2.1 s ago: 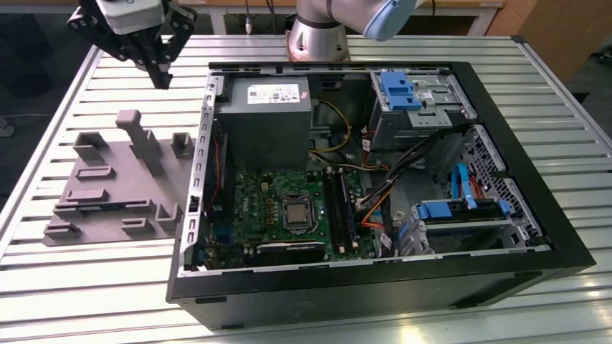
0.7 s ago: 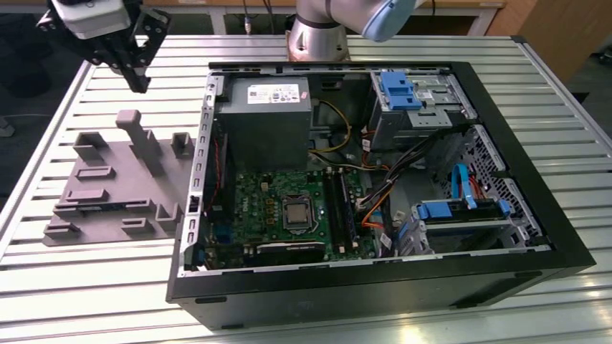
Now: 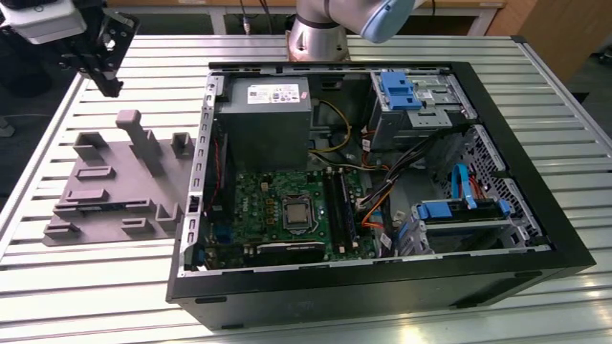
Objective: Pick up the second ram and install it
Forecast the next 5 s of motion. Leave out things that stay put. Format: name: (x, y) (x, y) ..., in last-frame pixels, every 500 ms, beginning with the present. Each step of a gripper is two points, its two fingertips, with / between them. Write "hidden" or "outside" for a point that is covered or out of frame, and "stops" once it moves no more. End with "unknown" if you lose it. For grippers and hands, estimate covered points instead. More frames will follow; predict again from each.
gripper: (121, 100)/(121, 100) (115, 101)/(115, 101) (114, 101)/(114, 101) (102, 102)/(102, 102) (87, 103)/(87, 103) (78, 104)/(78, 104) stops

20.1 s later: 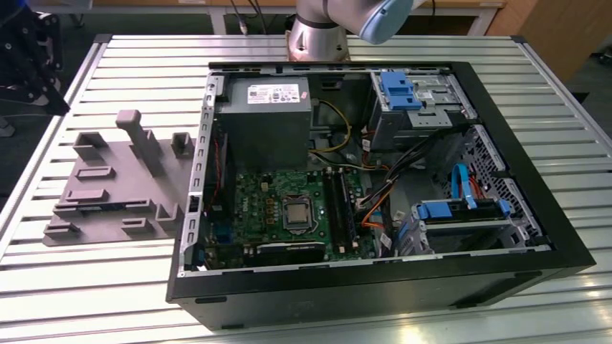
gripper: (64, 120)/(64, 120) (65, 122)/(65, 122) (66, 124)/(65, 124) (66, 124)/(65, 124) (67, 121)/(64, 129) (70, 121)/(63, 137) stops

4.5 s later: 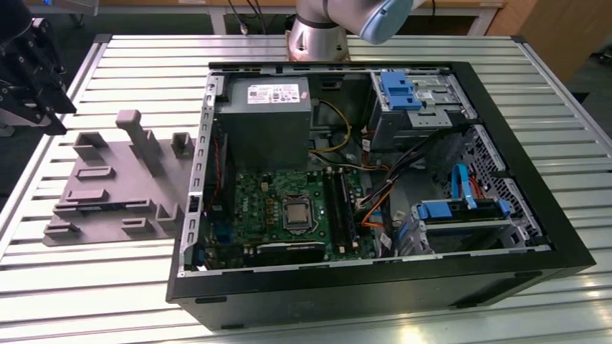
gripper: (71, 121)/(63, 141) (71, 120)/(63, 141) (72, 116)/(61, 145) (73, 116)/(62, 145) (73, 117)/(62, 145) (74, 119)/(63, 147) (76, 121)/(65, 149) (77, 124)/(67, 152) (78, 131)/(69, 159) (81, 135)/(71, 164) (83, 140)/(74, 167)

